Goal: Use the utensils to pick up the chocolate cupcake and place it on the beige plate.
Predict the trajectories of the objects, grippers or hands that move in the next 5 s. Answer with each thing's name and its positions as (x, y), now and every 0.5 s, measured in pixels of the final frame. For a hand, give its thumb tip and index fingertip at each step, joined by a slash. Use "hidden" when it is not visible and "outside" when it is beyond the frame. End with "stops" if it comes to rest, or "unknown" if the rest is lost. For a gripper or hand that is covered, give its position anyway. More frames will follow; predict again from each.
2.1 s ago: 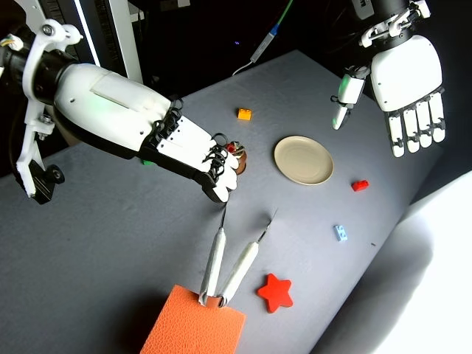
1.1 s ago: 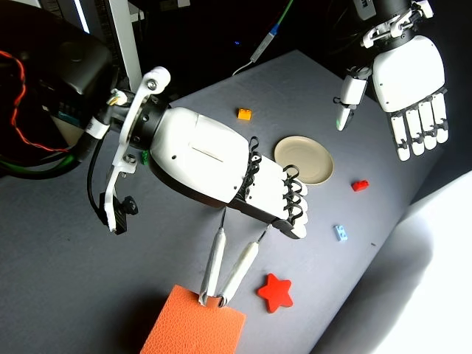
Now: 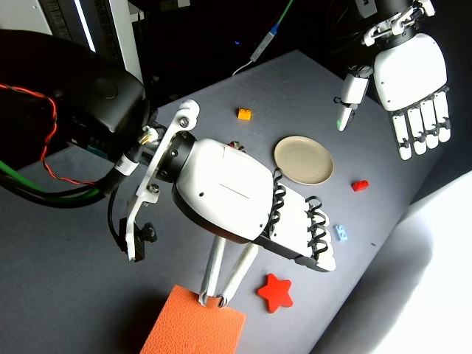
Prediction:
left robot hand: (260, 210)/(324, 219) (253, 192)/(311, 189) (249, 181)/(304, 172) (258, 203)/(322, 207) (269, 181)/(334, 186) (251, 203)/(313, 214) (243, 219)/(306, 224) (242, 218)/(305, 221) (245, 208)/(308, 211) (243, 208)/(308, 211) (234, 223)/(296, 226)

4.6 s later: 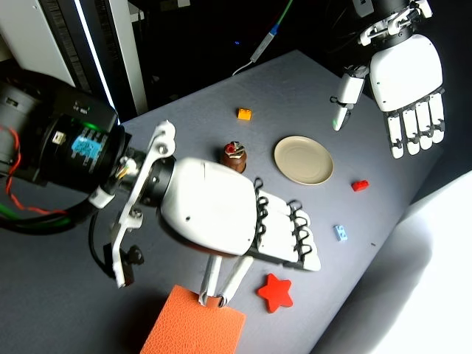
left robot hand: (240, 218)/(306, 219) (232, 225)/(294, 227) (221, 242)/(286, 249) (219, 246)/(282, 254) (217, 247)/(279, 255) (216, 248)/(276, 254) (215, 249)/(273, 254) (215, 249)/(270, 255) (217, 249)/(264, 255) (218, 249)/(260, 255) (218, 249)/(256, 255)

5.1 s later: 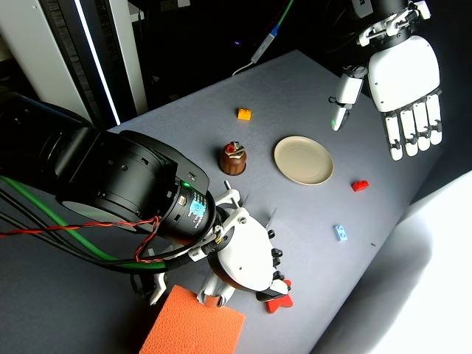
metal tongs with white handles: (234, 255) (232, 255) (230, 256) (223, 257) (217, 256) (220, 248) (229, 219) (231, 191) (228, 180) (224, 170) (223, 167)
orange textured box: (192, 329) (189, 329) (186, 330) (181, 332) (177, 333) stops
left robot hand: (218, 249)/(255, 255) (217, 248)/(252, 255) (215, 248)/(249, 256) (209, 250)/(242, 258) (204, 250)/(237, 258) (208, 242)/(240, 250) (214, 215)/(248, 222) (215, 189)/(251, 194) (210, 181)/(247, 183) (205, 173)/(243, 173) (204, 171)/(242, 171)

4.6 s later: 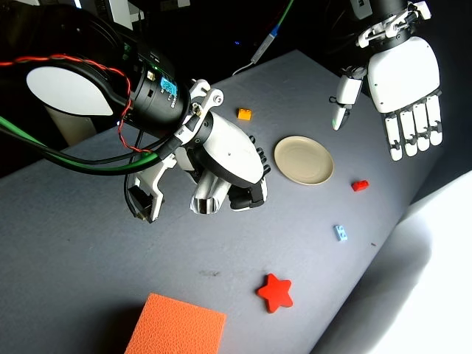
metal tongs with white handles: (223, 167) (223, 167) (224, 167) (227, 169) (230, 170) (231, 171) (231, 173) (232, 175) (230, 175) (232, 175) (235, 175)
left robot hand: (204, 171)/(242, 171) (204, 171)/(243, 171) (204, 171)/(244, 171) (205, 174)/(246, 171) (207, 176)/(247, 171) (209, 178)/(248, 172) (210, 181)/(248, 174) (210, 182)/(249, 175) (210, 185)/(246, 176) (212, 187)/(246, 176) (216, 187)/(249, 176)

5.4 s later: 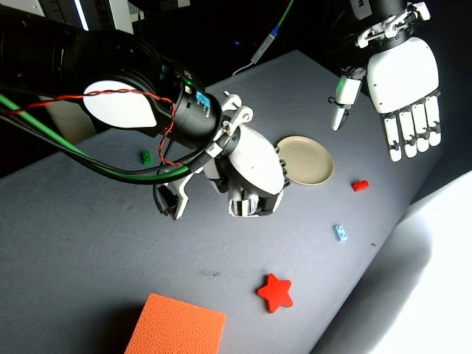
metal tongs with white handles: (240, 175) (263, 177) (289, 172) (316, 168) (322, 168) (320, 167) (321, 170) (321, 172) (320, 173) (319, 176) (317, 178)
left robot hand: (223, 185)/(257, 176) (246, 187)/(280, 176) (271, 184)/(306, 169) (297, 180)/(331, 163) (303, 181)/(338, 163) (302, 181)/(336, 162) (302, 185)/(336, 166) (301, 187)/(336, 168) (301, 188)/(336, 169) (299, 189)/(336, 172) (296, 190)/(336, 174)

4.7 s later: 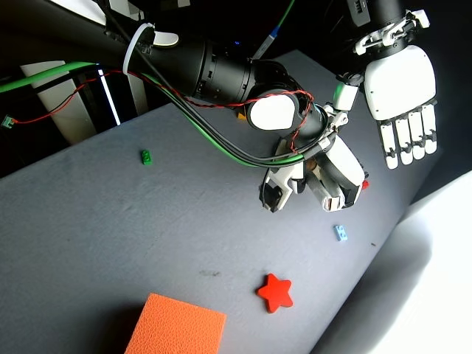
metal tongs with white handles: (318, 176) (316, 180) (314, 182) (314, 183) (320, 183) (317, 180) (297, 184) (268, 195) (239, 205) (226, 210) (223, 210)
left robot hand: (298, 189)/(336, 172) (295, 190)/(335, 175) (293, 191)/(334, 177) (293, 191)/(335, 178) (296, 192)/(340, 178) (292, 189)/(339, 176) (273, 191)/(319, 181) (247, 198)/(291, 192) (221, 204)/(263, 204) (209, 206)/(253, 209) (208, 204)/(254, 210)

